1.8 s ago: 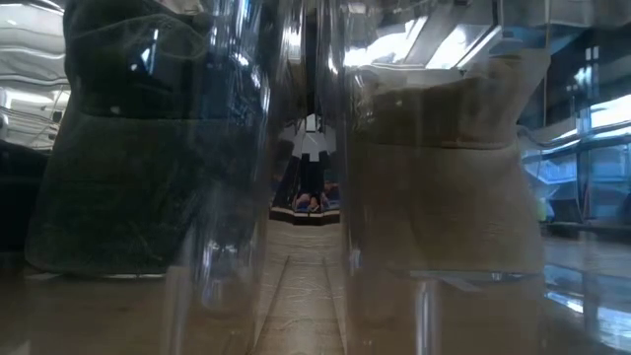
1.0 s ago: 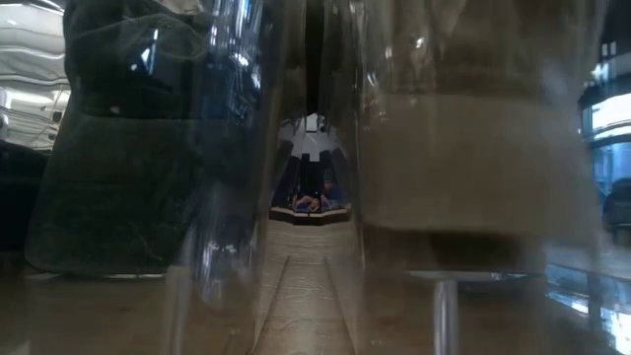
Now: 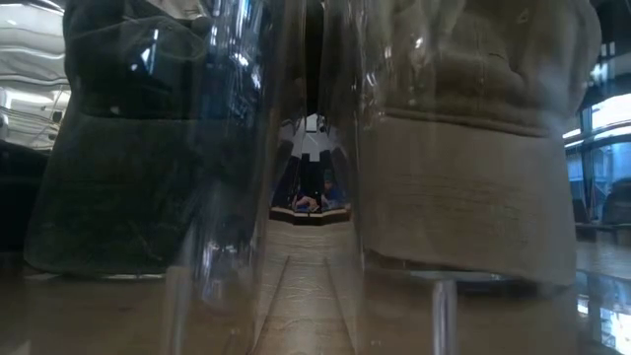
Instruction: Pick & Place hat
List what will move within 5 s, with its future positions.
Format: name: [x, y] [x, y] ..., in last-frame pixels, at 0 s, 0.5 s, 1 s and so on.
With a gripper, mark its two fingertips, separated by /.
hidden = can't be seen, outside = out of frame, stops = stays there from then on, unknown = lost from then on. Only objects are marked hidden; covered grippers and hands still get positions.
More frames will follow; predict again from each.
robot gripper: outside outside [59, 87]/[84, 87] [32, 155]/[72, 155] [36, 170]/[77, 170] [48, 166]/[86, 166] [57, 161]/[93, 161] [64, 157]/[99, 157] [66, 149]/[100, 149] [76, 126]/[106, 126] [84, 99]/[113, 99]

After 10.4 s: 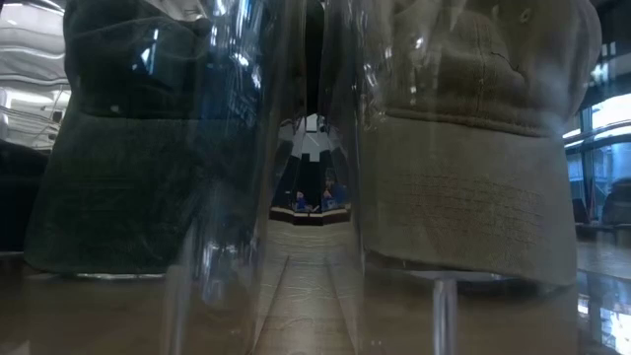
tan baseball cap: [475, 130] [475, 130] [475, 130] [475, 130] [475, 130] [475, 130] [475, 130] [476, 131] [478, 133] [481, 135] [487, 138]

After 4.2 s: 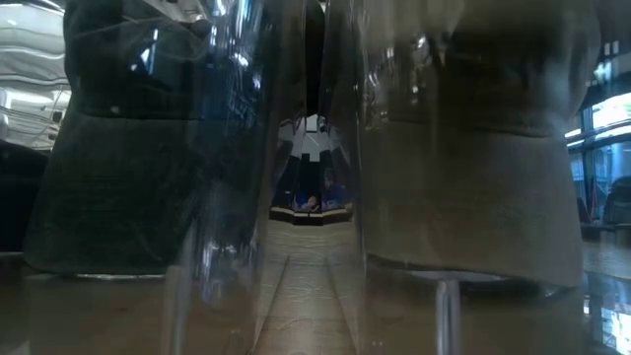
tan baseball cap: [478, 133] [484, 136] [489, 140] [492, 142] stops
robot gripper: outside outside outside outside outside outside [9, 99]/[49, 100] [5, 149]/[43, 148] [5, 173]/[39, 173] [10, 176]/[30, 176] [12, 153]/[30, 153]

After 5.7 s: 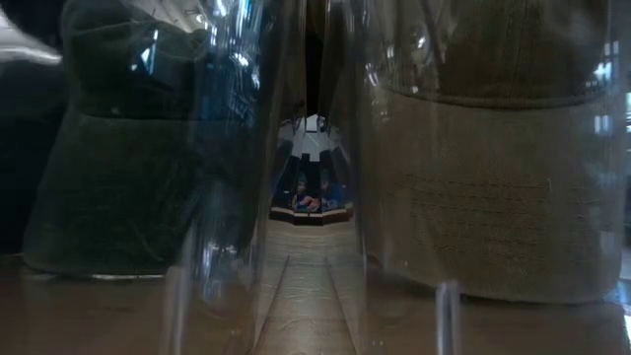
dark green baseball cap: [28, 153] [85, 74] hidden hidden hidden hidden hidden hidden [25, 15] hidden [108, 5]

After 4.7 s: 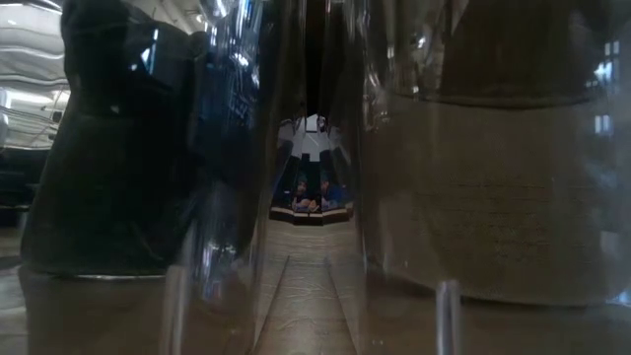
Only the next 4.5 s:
dark green baseball cap: hidden [108, 5] [115, 61] [117, 104] [116, 125] [115, 129] [114, 134] stops

